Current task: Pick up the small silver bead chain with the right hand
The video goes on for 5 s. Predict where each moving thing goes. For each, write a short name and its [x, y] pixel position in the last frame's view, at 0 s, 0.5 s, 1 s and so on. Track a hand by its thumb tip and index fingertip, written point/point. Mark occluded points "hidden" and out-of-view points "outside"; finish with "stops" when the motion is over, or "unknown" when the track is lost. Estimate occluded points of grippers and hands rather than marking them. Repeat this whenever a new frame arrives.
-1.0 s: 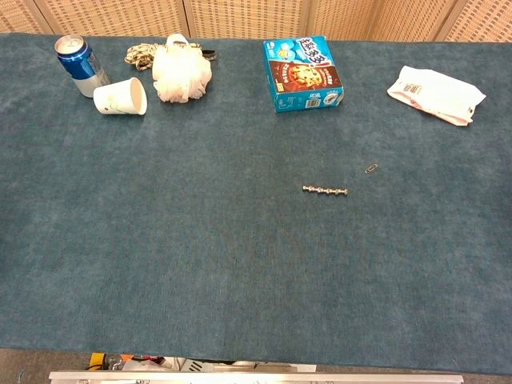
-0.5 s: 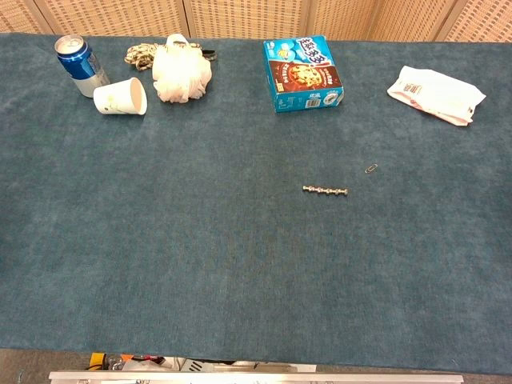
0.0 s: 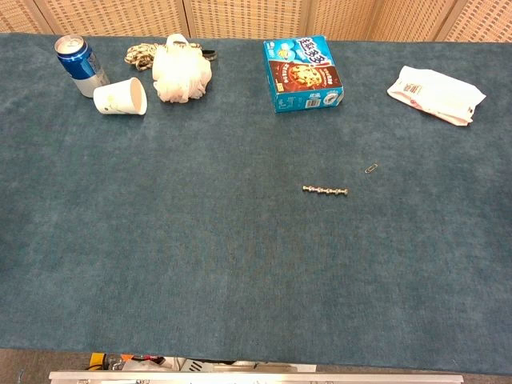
right robot hand: outside [456, 178]/[442, 146] [384, 175]/[371, 155] [345, 185]/[334, 169] [326, 194]/[316, 180] [315, 199]/[309, 189] [313, 200]/[308, 191] [315, 198]/[310, 189] [314, 199]/[311, 190] [314, 200]/[311, 191] [324, 183]/[321, 174]

